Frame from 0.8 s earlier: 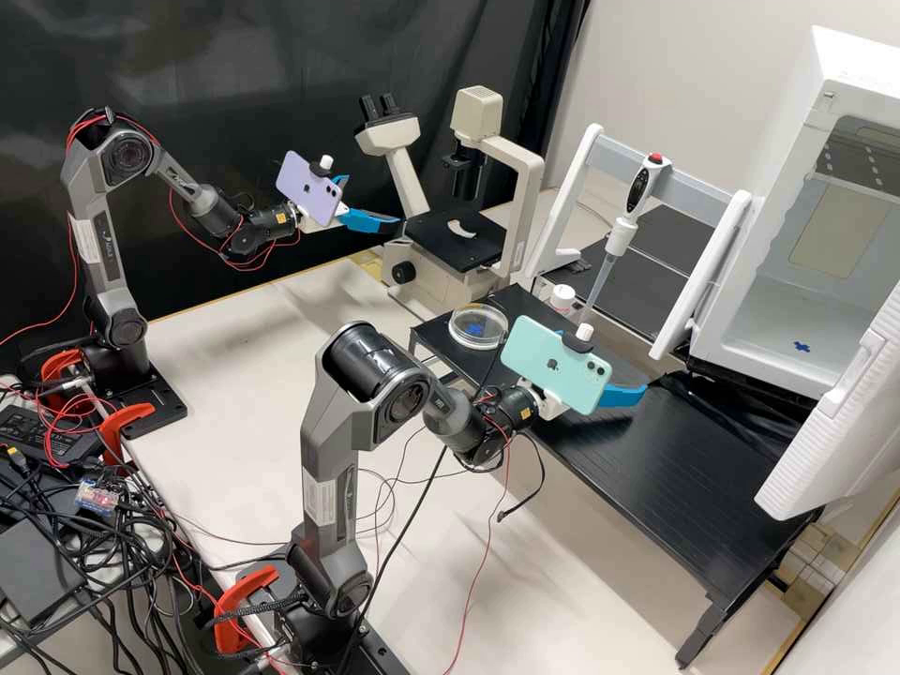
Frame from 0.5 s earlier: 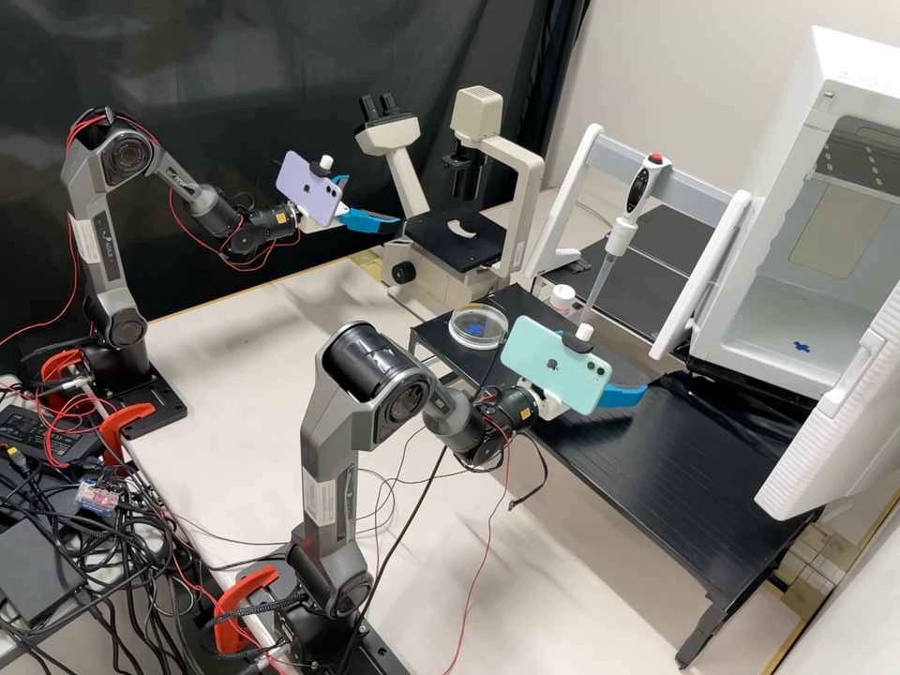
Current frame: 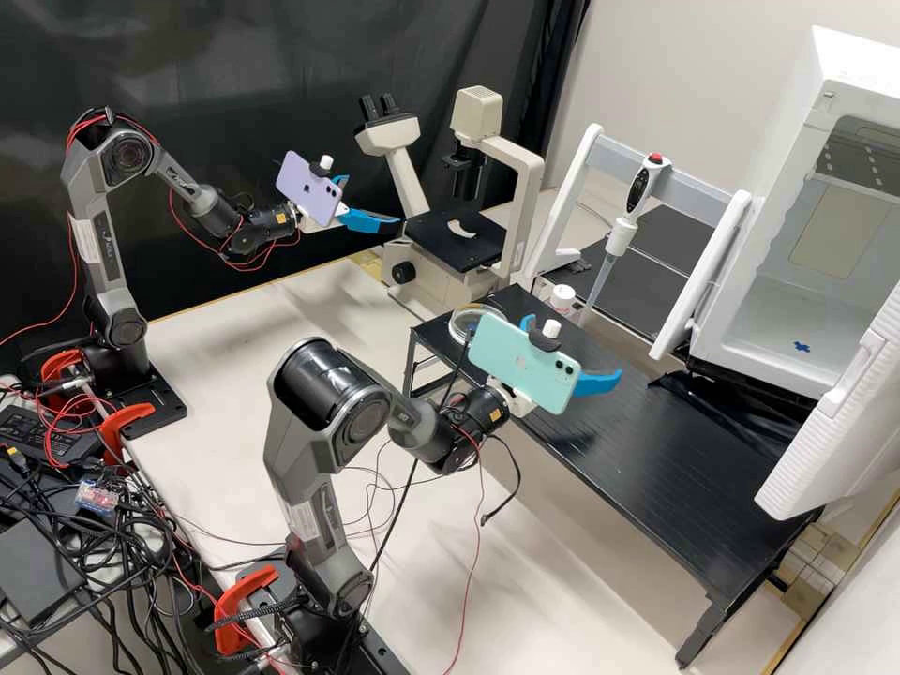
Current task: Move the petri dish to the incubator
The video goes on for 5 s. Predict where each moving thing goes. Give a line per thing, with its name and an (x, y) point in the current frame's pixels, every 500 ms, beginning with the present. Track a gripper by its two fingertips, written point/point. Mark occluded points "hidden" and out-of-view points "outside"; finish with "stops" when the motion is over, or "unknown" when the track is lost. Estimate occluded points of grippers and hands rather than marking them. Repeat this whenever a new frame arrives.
clear petri dish: (478, 326) (478, 326) (478, 326) (478, 326) hidden hidden hidden (607, 353) (706, 353) hidden hidden
robot's right gripper: (620, 376)/(545, 324) (532, 328)/(450, 299) (506, 336)/(459, 320) (508, 336)/(461, 319) (506, 332)/(460, 315) (507, 332)/(460, 315) (537, 346)/(491, 324) (644, 378)/(598, 342) (754, 375)/(706, 332) (809, 369)/(763, 328) (833, 367)/(789, 328)

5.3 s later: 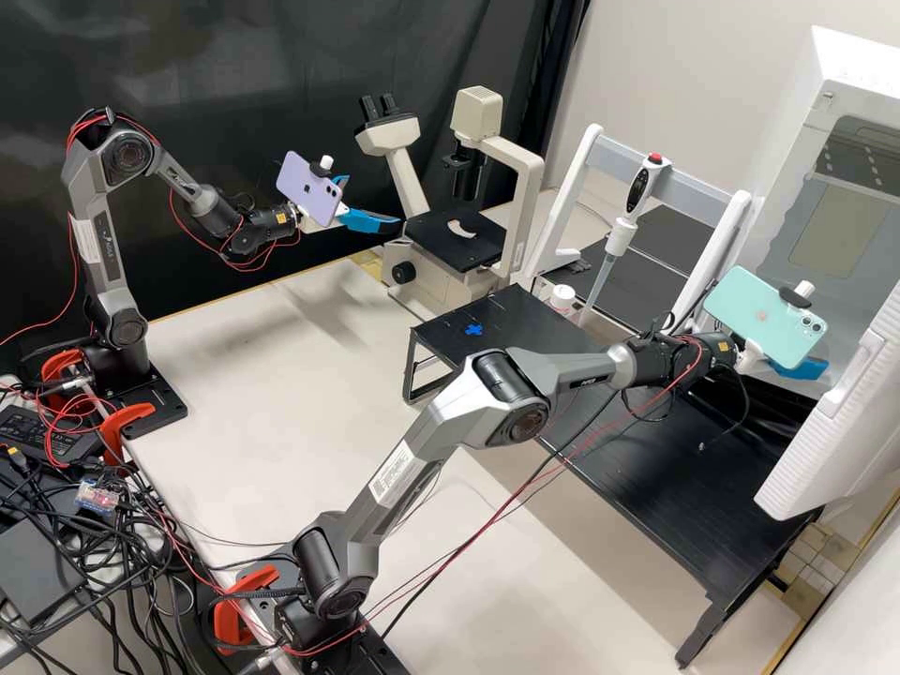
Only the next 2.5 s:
robot's right gripper: (831, 364)/(786, 327) (839, 365)/(794, 329) (847, 378)/(768, 322) (839, 387)/(761, 329) (844, 411)/(767, 337) (768, 379)/(687, 306)

